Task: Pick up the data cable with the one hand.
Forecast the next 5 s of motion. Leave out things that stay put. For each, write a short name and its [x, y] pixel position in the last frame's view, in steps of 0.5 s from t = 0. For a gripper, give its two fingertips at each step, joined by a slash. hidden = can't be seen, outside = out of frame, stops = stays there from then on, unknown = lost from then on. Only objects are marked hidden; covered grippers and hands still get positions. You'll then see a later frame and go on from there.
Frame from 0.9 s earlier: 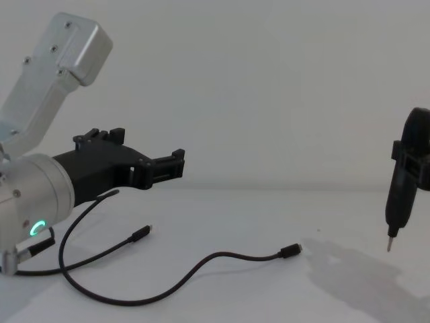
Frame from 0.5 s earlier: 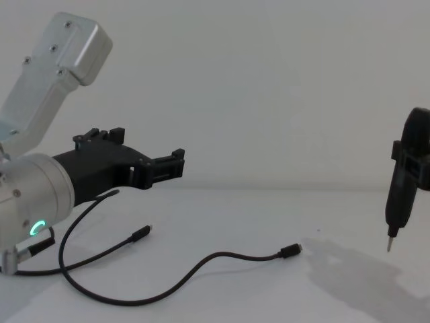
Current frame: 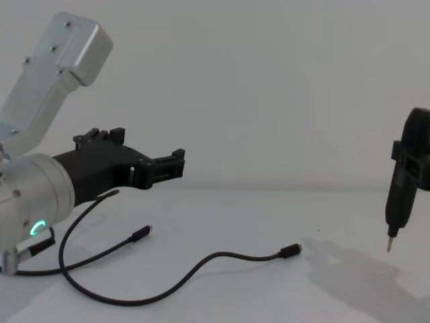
black voltage tester pen: [407, 172] [407, 172] [407, 172] [407, 172] [407, 172] [407, 172] [407, 172] [407, 172] [407, 172] [395, 167] [375, 168]
left gripper: [179, 161]/[118, 136] [180, 161]/[119, 136] [204, 168]/[149, 142] [228, 175]/[178, 147] [249, 191]/[206, 161] [245, 223]/[204, 191] [242, 241]/[200, 209] [244, 259]/[205, 227] [241, 265]/[212, 242] [230, 260]/[220, 248] [226, 258]/[222, 251]
right gripper: [396, 151]/[422, 148] [396, 151]/[422, 148] [396, 151]/[422, 148] [396, 151]/[422, 148] [396, 151]/[422, 148] [396, 151]/[422, 148] [396, 151]/[422, 148] [396, 151]/[422, 148] [396, 151]/[422, 148] [384, 147]/[411, 145] [364, 147]/[391, 145]

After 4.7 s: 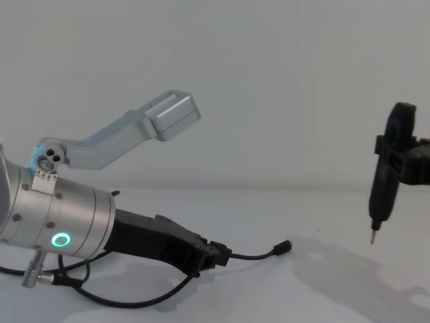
black voltage tester pen: [390, 166] [365, 169] [340, 173] [321, 173] [310, 168] [299, 169] [294, 174] stops
right gripper: [380, 145]/[406, 143] [354, 148]/[380, 146] [329, 152]/[353, 149] [310, 151]/[334, 149] [300, 147]/[323, 145] [289, 149]/[311, 146] [284, 154]/[306, 151] stops

